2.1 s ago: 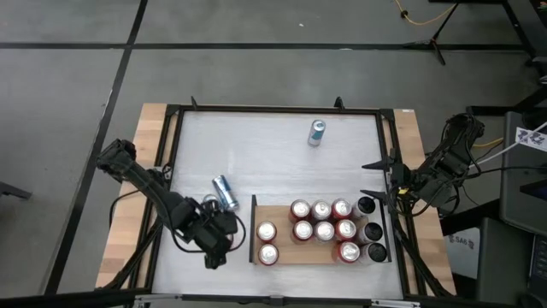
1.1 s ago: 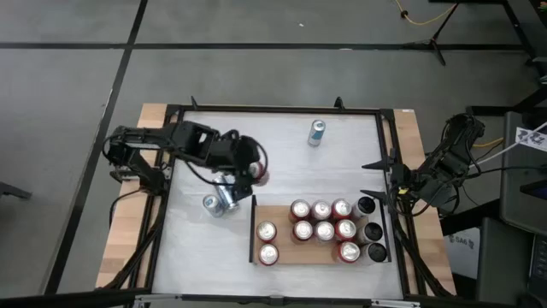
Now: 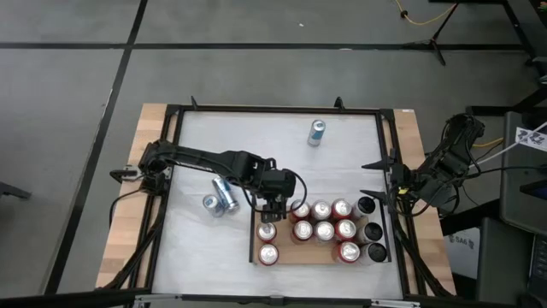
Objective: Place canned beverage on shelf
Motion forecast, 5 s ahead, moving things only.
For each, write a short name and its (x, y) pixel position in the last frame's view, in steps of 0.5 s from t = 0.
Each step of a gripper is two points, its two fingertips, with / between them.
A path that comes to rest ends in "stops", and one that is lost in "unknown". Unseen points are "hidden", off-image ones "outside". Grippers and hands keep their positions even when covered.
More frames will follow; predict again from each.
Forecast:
red soda can: (276, 194) (273, 192) (271, 188) (268, 203) (266, 206) (264, 209) stops
robot's left gripper: (279, 188)/(281, 205) (273, 186)/(274, 203) (273, 181)/(274, 197) (270, 193)/(273, 208) (268, 197)/(269, 214) (266, 197)/(268, 216) (268, 197)/(270, 216) (270, 190)/(272, 208) (272, 165)/(277, 183) (271, 143)/(277, 159) (272, 143)/(278, 160)
robot's right gripper: (360, 191)/(362, 168) (360, 191)/(362, 168) (360, 191)/(362, 168) (360, 191)/(362, 168) (360, 191)/(362, 168) (360, 191)/(362, 168) (360, 191)/(362, 168) (360, 191)/(362, 168) (358, 171)/(366, 150) (359, 139)/(371, 119) (337, 136)/(343, 115)

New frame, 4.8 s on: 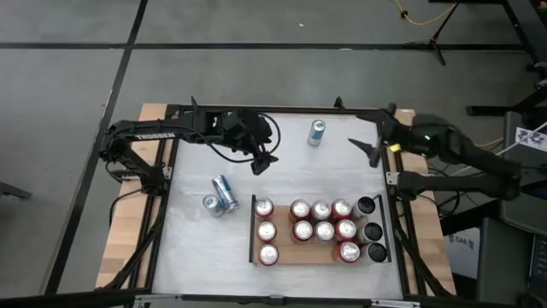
slim blue and silver can: (316, 133) (316, 133) (316, 133) (316, 133) (316, 133) (316, 133) (316, 133) (315, 133) (311, 132) (299, 133) (294, 175)
robot's left gripper: (272, 143)/(278, 159) (273, 148)/(278, 165) (273, 152)/(278, 169) (273, 151)/(278, 169) (273, 151)/(278, 169) (273, 152)/(278, 169) (273, 152)/(278, 169) (273, 152)/(278, 169) (273, 151)/(278, 169) (269, 146)/(274, 164) (253, 142)/(257, 162)
robot's right gripper: (349, 138)/(357, 117) (325, 130)/(328, 111) (319, 131)/(320, 113) (317, 133)/(318, 116) (317, 133)/(318, 116) (317, 135)/(318, 119) (315, 137)/(316, 121) (315, 134)/(316, 124) (311, 129)/(314, 120) (297, 124)/(301, 113) (291, 170)/(295, 156)

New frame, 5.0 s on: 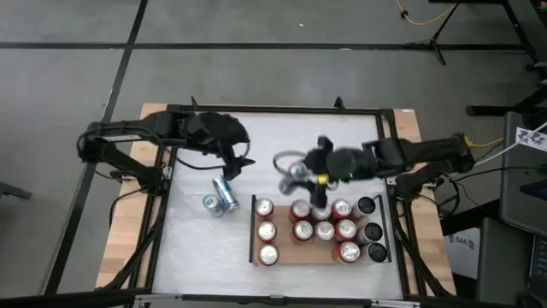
slim blue and silver can: (293, 178) (303, 213) (298, 240) (296, 250) (292, 251) stops
robot's left gripper: (252, 142)/(256, 162) (250, 144)/(254, 164) (249, 145)/(254, 165) (249, 148)/(253, 169) (249, 154)/(252, 175) stops
robot's right gripper: (291, 175)/(295, 160) (302, 211)/(305, 195) (297, 247)/(300, 231) (292, 256)/(295, 240) (288, 258)/(292, 243) (285, 257)/(289, 242) (282, 257)/(287, 242) (283, 257)/(287, 243) (283, 259)/(288, 242) (282, 261)/(289, 239) (280, 263)/(286, 241)

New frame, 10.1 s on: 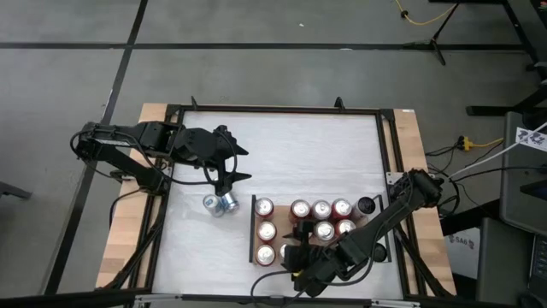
robot's right gripper: (281, 261)/(284, 236) (291, 266)/(282, 241) (291, 264)/(279, 241) (293, 262)/(279, 241) (294, 261)/(280, 241) (293, 261)/(280, 241) (293, 261)/(280, 241) (290, 258)/(281, 243) (287, 255)/(281, 239) stops

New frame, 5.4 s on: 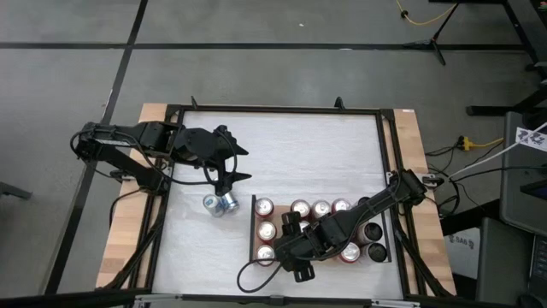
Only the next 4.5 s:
robot's left gripper: (249, 154)/(252, 175) (249, 154)/(252, 175) (249, 154)/(252, 175) (249, 154)/(252, 175) (249, 154)/(252, 175) (236, 158)/(240, 178) (199, 175)/(214, 184) (189, 188)/(208, 189) (201, 201)/(219, 198) (203, 202)/(221, 200)
robot's right gripper: (285, 256)/(282, 237) (286, 257)/(282, 238) (286, 257)/(282, 238) (286, 257)/(282, 238) (286, 259)/(281, 233) (286, 259)/(282, 232) (295, 253)/(289, 225) (324, 205)/(320, 178) (335, 190)/(336, 163) (335, 193)/(336, 167)

